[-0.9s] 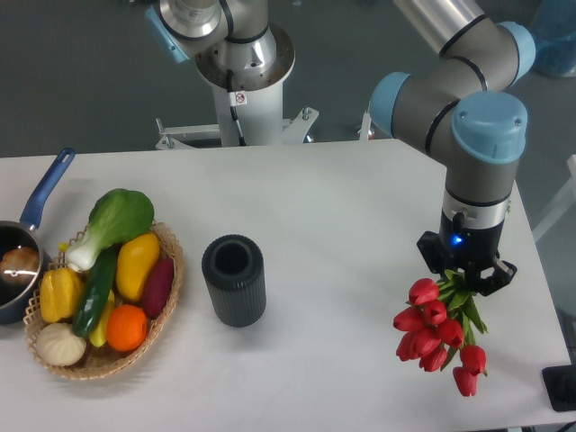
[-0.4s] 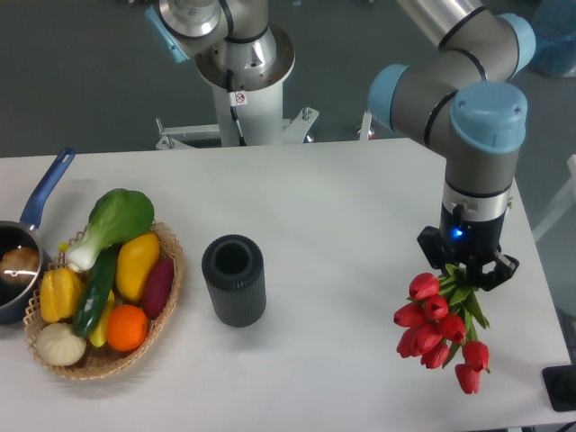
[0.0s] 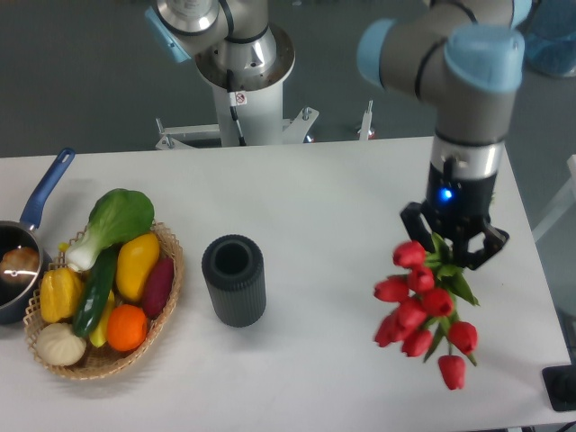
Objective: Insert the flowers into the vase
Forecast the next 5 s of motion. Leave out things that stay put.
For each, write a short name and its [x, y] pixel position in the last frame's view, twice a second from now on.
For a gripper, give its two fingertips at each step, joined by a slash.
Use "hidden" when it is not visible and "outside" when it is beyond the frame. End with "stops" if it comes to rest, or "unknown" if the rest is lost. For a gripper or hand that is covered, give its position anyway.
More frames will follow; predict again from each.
red tulip bouquet: [432, 301] [352, 252] [279, 187] [261, 170] [252, 188] [247, 199] [245, 209] [243, 220] [239, 231] [237, 243] [235, 251]
gripper: [445, 277]/[445, 277] [363, 254]/[363, 254] [278, 188]/[278, 188] [252, 176]/[251, 175] [242, 216]/[242, 215] [234, 216]/[234, 215] [239, 228]/[238, 227] [237, 235]/[236, 234] [234, 246]/[233, 245] [235, 255]/[233, 253] [232, 261]/[229, 257]

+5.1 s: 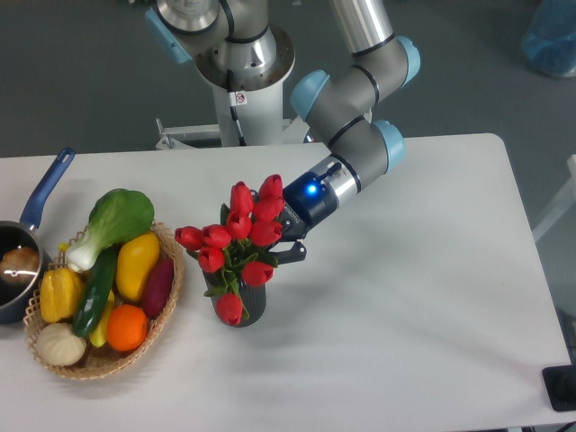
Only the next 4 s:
red tulip bouquet: [235, 252] [236, 256] [228, 259] stops
gripper: [233, 263]/[229, 259] [239, 271]/[229, 260] [263, 281]/[227, 240] [270, 280]/[234, 239] [288, 264]/[248, 224] [369, 257]/[321, 224] [436, 280]/[389, 249] [475, 301]/[433, 267] [488, 302]/[448, 269]

